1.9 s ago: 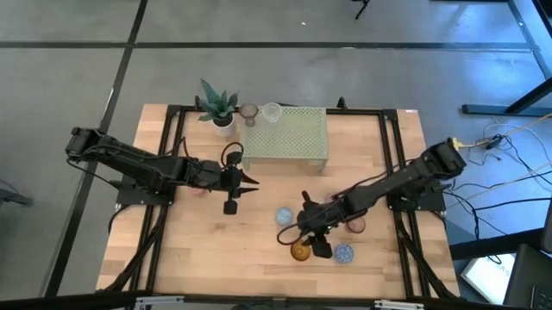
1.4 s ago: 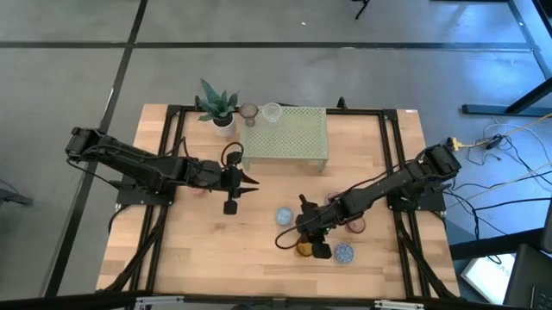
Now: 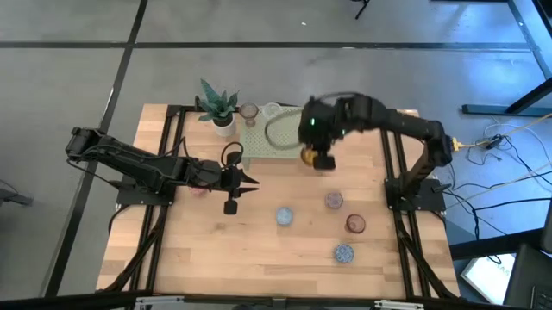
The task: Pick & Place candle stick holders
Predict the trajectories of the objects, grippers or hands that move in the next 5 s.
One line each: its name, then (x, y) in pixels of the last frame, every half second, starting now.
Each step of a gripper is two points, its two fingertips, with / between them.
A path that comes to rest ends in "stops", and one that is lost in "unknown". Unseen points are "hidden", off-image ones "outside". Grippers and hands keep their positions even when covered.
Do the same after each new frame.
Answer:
amber glass goblet holder: (310, 156) (304, 140) (297, 125) (295, 121) stops
robot's right gripper: (308, 147)/(308, 146) (303, 114)/(303, 114) (298, 115)/(298, 115) (298, 114)/(298, 114) (297, 116)/(298, 113) (297, 115)/(299, 111) (295, 112)/(297, 108) (293, 111)/(295, 107) (293, 111)/(295, 107) (294, 107)/(295, 103) (306, 124)/(306, 120)

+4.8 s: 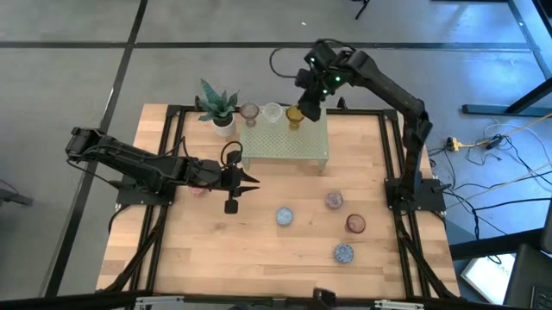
robot's right gripper: (298, 109)/(299, 104) (304, 146)/(304, 141) (321, 170)/(322, 164) (357, 214)/(358, 209) (356, 215)/(357, 210) (356, 216)/(358, 211) (356, 216)/(357, 211) (359, 220)/(359, 215) (358, 221)/(359, 216) (358, 221)/(358, 221) (347, 217)/(347, 216)

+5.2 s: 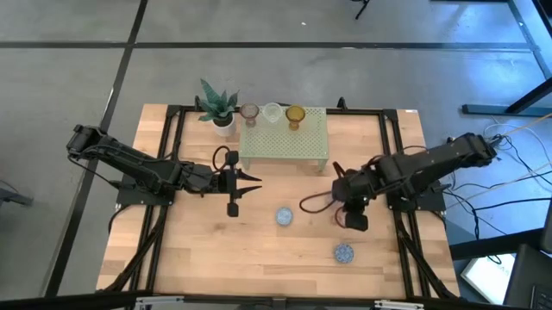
mauve glass goblet holder: (344, 216) (338, 190) (332, 164) (327, 147) (322, 131) (319, 121) stops
robot's right gripper: (344, 210)/(344, 210) (336, 180)/(336, 180) (333, 157)/(333, 156) (327, 135)/(327, 135) (323, 120)/(323, 120) (323, 116)/(323, 116) (322, 116)/(322, 115) (322, 116)/(322, 115) (320, 115)/(321, 113) stops

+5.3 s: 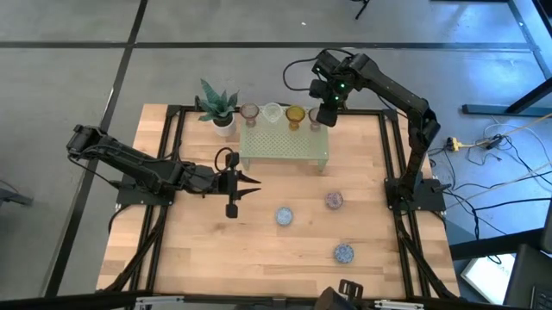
robot's left gripper: (261, 184)/(261, 188) (261, 184)/(261, 188) (261, 183)/(261, 188) (260, 184)/(260, 189) (250, 185)/(250, 189) (232, 182)/(234, 188) (195, 178)/(200, 190) (191, 180)/(197, 195) (193, 178)/(200, 192) (194, 179)/(201, 193) (197, 179)/(204, 193)
robot's right gripper: (323, 114)/(324, 110) (321, 108)/(323, 104) (319, 112)/(320, 108) (312, 135)/(312, 130) (317, 182)/(316, 177) (313, 206)/(312, 201) stops

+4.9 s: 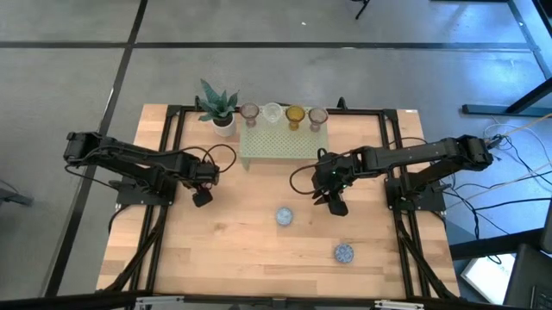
small pink candle holder: (201, 185) (201, 185) (201, 185) (201, 185) (201, 185) (199, 187) (198, 188) (198, 189) (200, 188) (209, 183) (234, 166)
robot's left gripper: (197, 179)/(204, 193) (202, 180)/(208, 192) (204, 180)/(210, 192) (204, 181)/(209, 193) (204, 181)/(210, 195) (198, 180)/(204, 194) (191, 184)/(199, 200) (191, 186)/(199, 202) (195, 188)/(201, 201) (207, 182)/(213, 195) (233, 160)/(239, 174)

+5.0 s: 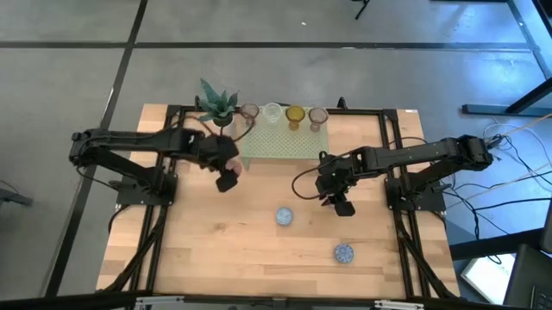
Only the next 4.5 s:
small pink candle holder: (233, 167) (251, 144) (251, 139) (251, 139) hidden hidden hidden (251, 139) stops
robot's left gripper: (232, 161)/(238, 175) (253, 139)/(256, 154) (250, 133)/(253, 148) (252, 130)/(254, 147) (253, 130)/(253, 149) (254, 131)/(253, 150) (260, 153)/(257, 173) (282, 193)/(277, 213) (289, 199)/(286, 218) (288, 202)/(287, 219)
robot's right gripper: (322, 205)/(320, 201) (324, 205)/(323, 201) (324, 205)/(323, 201) (324, 205)/(323, 201) (324, 205)/(323, 201) (324, 205)/(323, 201) (321, 205)/(320, 201) (321, 206)/(320, 201) (337, 219)/(335, 215) (333, 216)/(332, 212)

